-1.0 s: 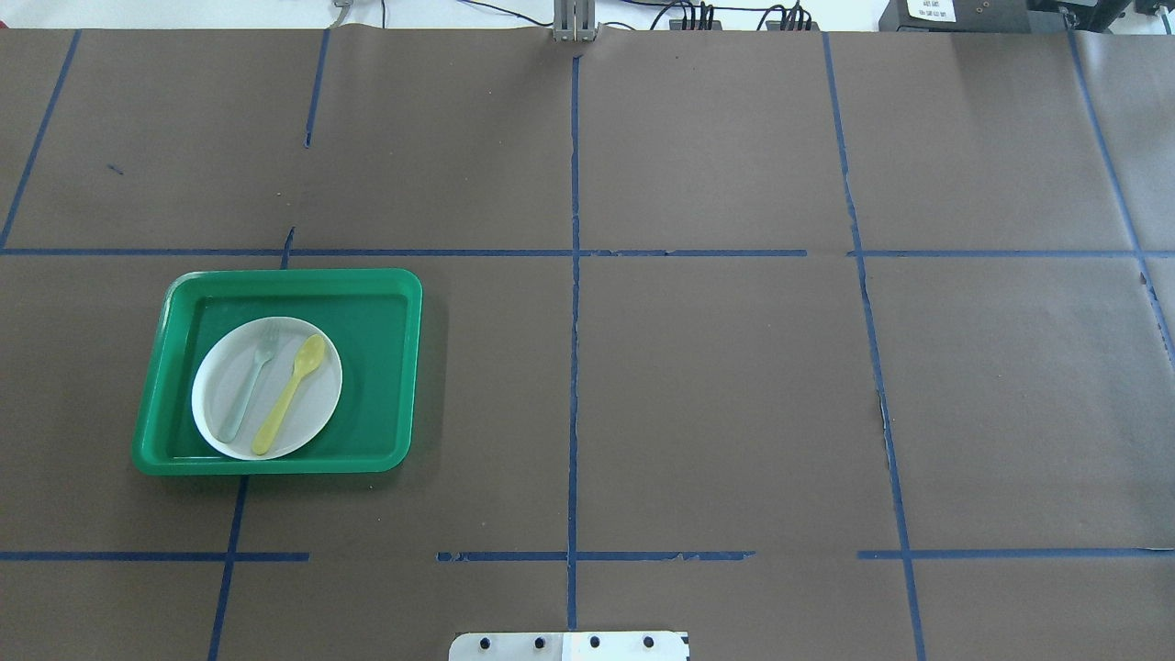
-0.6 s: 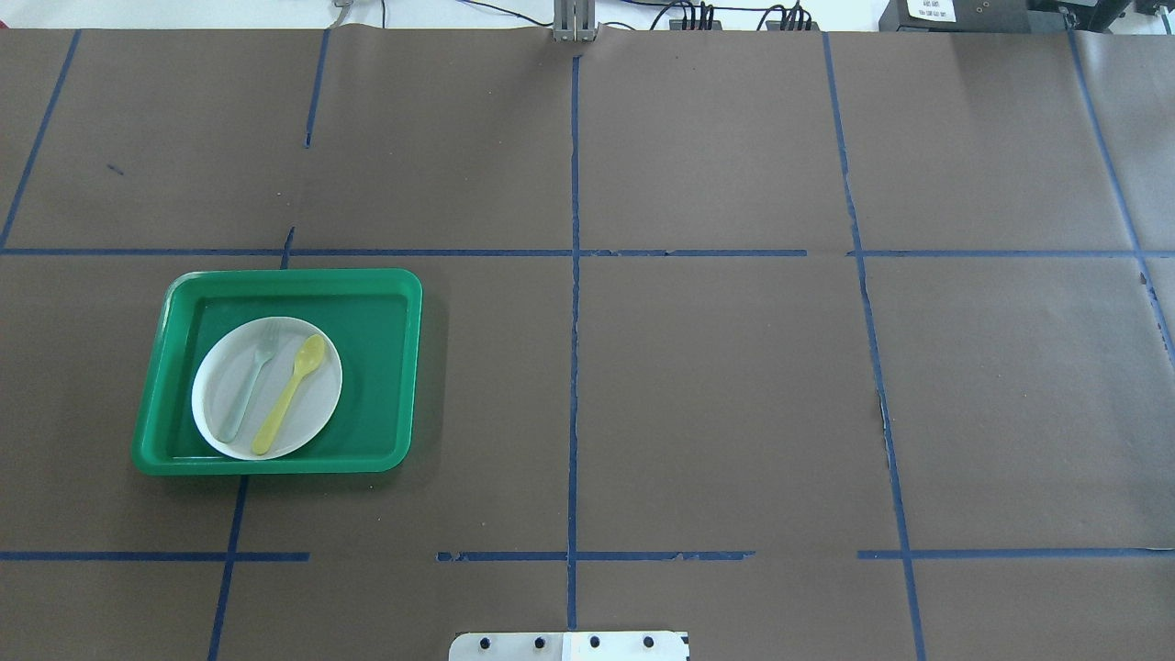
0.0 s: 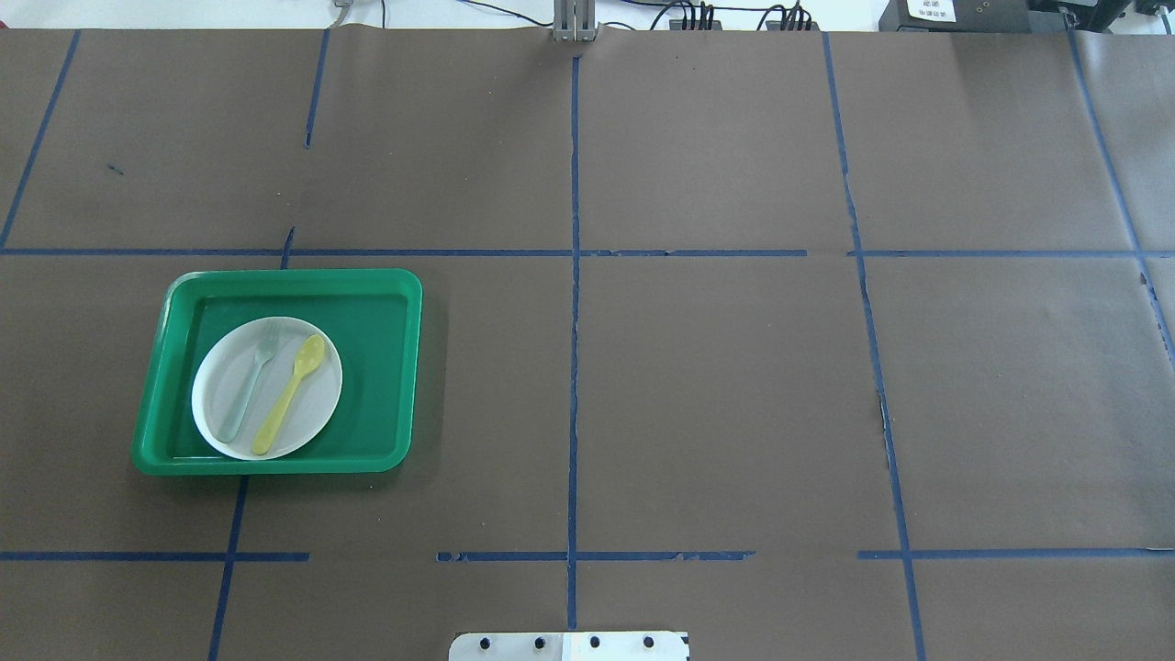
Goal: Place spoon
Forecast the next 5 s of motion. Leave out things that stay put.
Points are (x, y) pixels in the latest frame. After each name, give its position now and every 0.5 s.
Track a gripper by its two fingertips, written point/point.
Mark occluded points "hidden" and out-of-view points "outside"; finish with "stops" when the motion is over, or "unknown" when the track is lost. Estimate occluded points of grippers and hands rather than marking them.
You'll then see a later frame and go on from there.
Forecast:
yellow plastic spoon: (292, 391) (292, 391) (292, 391) (292, 391) (292, 391) (292, 391) (291, 391) (289, 391) (293, 387) (320, 363) (355, 344)
robot's left gripper: outside outside (24, 213)/(87, 232) (180, 284)/(233, 300) (263, 369)/(315, 386) (274, 381)/(323, 399) (284, 385)/(310, 396) (282, 389)/(300, 397) (291, 387)/(301, 391) (315, 358)/(326, 360) (364, 340)/(375, 339)

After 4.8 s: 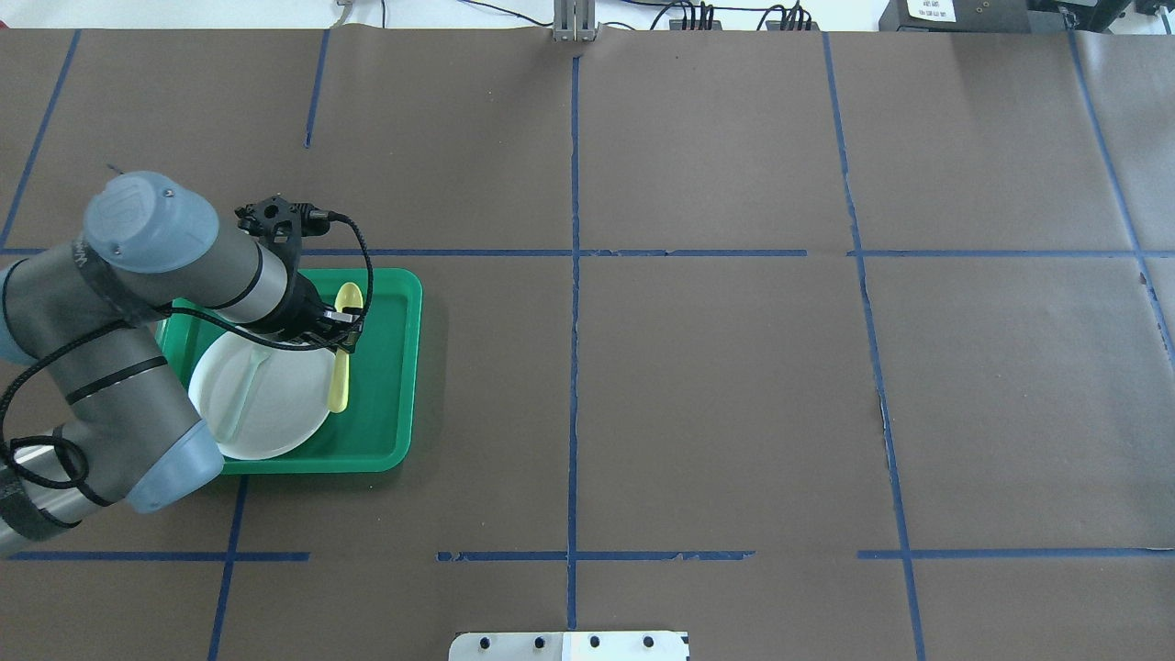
yellow plastic spoon: (343, 343) (369, 345) stops
robot's left gripper: (349, 344)/(359, 345) (369, 341)/(381, 340) (334, 310)/(379, 304) (166, 207)/(219, 202) outside outside outside outside outside stops

